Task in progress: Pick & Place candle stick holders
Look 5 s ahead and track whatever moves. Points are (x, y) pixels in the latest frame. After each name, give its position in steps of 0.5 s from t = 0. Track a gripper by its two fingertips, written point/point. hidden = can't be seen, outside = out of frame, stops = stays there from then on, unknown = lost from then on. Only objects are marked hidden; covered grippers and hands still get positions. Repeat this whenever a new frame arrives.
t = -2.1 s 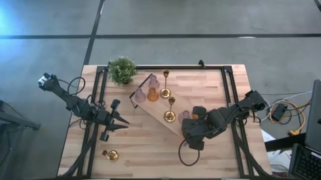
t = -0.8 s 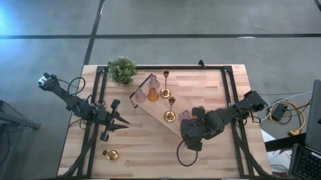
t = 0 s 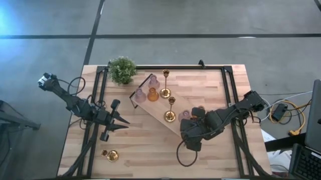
robot's left gripper: (128, 123)/(127, 126) (128, 123)/(127, 126) (128, 123)/(127, 126) (128, 123)/(127, 127) (128, 123)/(127, 126) (125, 119)/(124, 123) (122, 118)/(121, 121) (112, 127)/(111, 129) (107, 135)/(107, 135) (106, 144)/(106, 144) (100, 149)/(100, 149)
robot's right gripper: (188, 132)/(189, 127) (188, 132)/(190, 126) (188, 131)/(190, 125) (191, 148)/(190, 142) (209, 161)/(209, 161) (216, 176)/(216, 176) (217, 163)/(217, 163) (214, 149)/(214, 149) stops

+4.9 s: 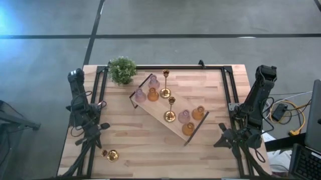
short gold candlestick holder: (110, 156) (110, 156) (110, 156) (110, 156) (110, 156) (110, 156) (110, 156) (111, 155) (115, 151) (126, 132) (137, 113)
robot's left gripper: (100, 150)/(100, 150) (99, 151)/(98, 151) (106, 149)/(102, 151) (107, 151)/(103, 155) (108, 153)/(104, 157) (110, 155)/(105, 158) (112, 156)/(107, 159) (110, 160)/(107, 162) (114, 158)/(114, 159) (130, 140)/(130, 140) (140, 109)/(140, 110)

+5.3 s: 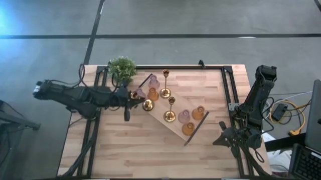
short gold candlestick holder: (143, 102) (153, 96) (158, 94) (163, 96) (166, 98) (166, 99) stops
robot's left gripper: (144, 99)/(144, 99) (154, 93)/(154, 93) (161, 90)/(161, 90) (167, 93)/(167, 93) (170, 95)/(170, 95) (171, 97)/(171, 97) stops

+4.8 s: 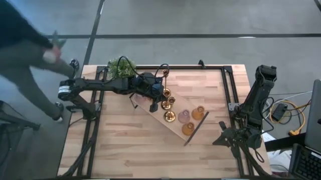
robot's left gripper: (171, 98)/(171, 99) (171, 98)/(171, 99) (172, 97)/(172, 100) (171, 97)/(170, 101) (167, 96)/(167, 100) (162, 92)/(162, 96) (146, 89)/(146, 90) (141, 95)/(141, 95) (132, 90)/(131, 91) (127, 98)/(127, 98) (124, 100)/(124, 101)

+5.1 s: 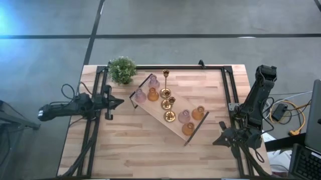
robot's right gripper: (213, 144)/(213, 144) (213, 144)/(213, 144) (213, 144)/(213, 144) (213, 144)/(213, 144) (214, 147)/(214, 147) (212, 145)/(212, 145) (207, 132)/(207, 132) (208, 124)/(208, 124) (215, 111)/(215, 111) (207, 97)/(207, 97) (206, 100)/(206, 100)

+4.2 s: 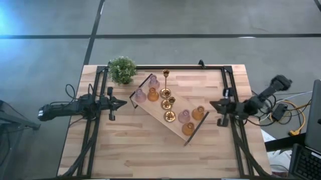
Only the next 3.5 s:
robot's right gripper: (211, 103)/(211, 103) (205, 98)/(205, 98) (207, 101)/(207, 101) (205, 105)/(205, 105) (203, 107)/(203, 107) stops

